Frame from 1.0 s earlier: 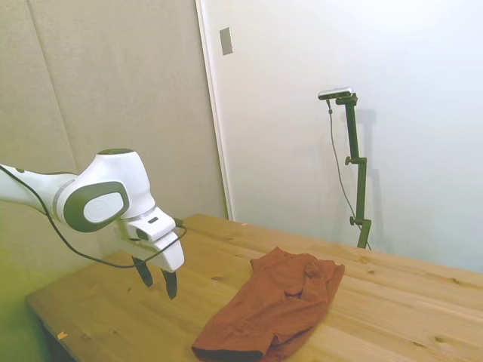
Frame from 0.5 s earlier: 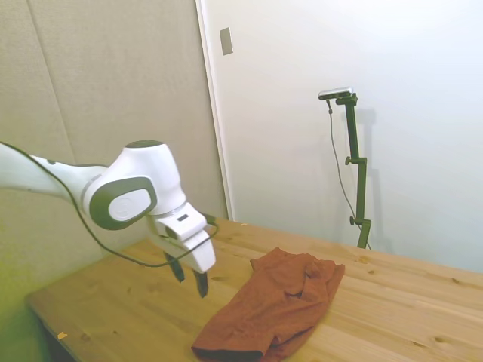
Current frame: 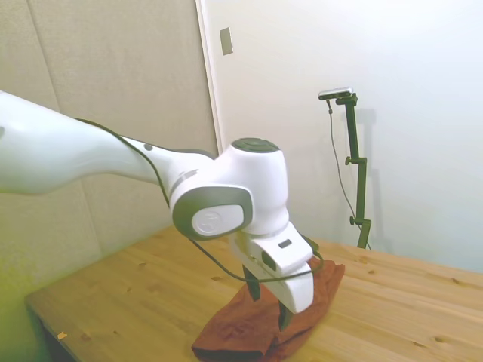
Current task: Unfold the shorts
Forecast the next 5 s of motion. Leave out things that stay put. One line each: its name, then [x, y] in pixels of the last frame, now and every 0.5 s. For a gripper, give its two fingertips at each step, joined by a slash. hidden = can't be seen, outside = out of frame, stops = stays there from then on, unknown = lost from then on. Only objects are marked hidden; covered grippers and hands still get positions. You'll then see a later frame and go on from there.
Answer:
rust-red shorts: [272, 306] [272, 306] [272, 306] [271, 306] [270, 306] [265, 306] [255, 300] [252, 301] stops
gripper: [285, 326]/[261, 299] [275, 349]/[251, 317] [263, 345]/[242, 318] [258, 338]/[246, 323] [253, 330]/[250, 327] [229, 289]/[229, 289] [198, 268]/[198, 268] [190, 274]/[182, 271] [195, 250]/[178, 243] [310, 255]/[284, 241] [324, 271]/[304, 254]

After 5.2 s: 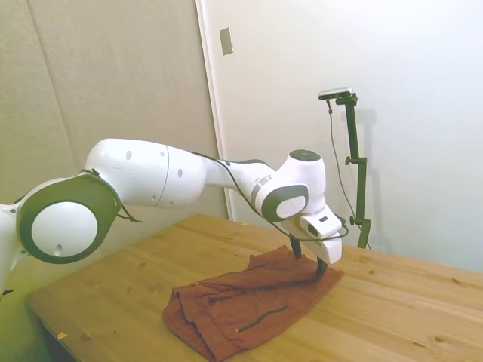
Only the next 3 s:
rust-red shorts: [249, 303] [249, 303] [249, 303] [249, 303] [249, 302] [248, 296] [243, 294]
gripper: [321, 276]/[302, 258] [317, 282]/[298, 265] [313, 277]/[300, 266] [308, 275]/[304, 271] [294, 255]/[294, 255] [257, 218]/[257, 218] [232, 224]/[232, 224]

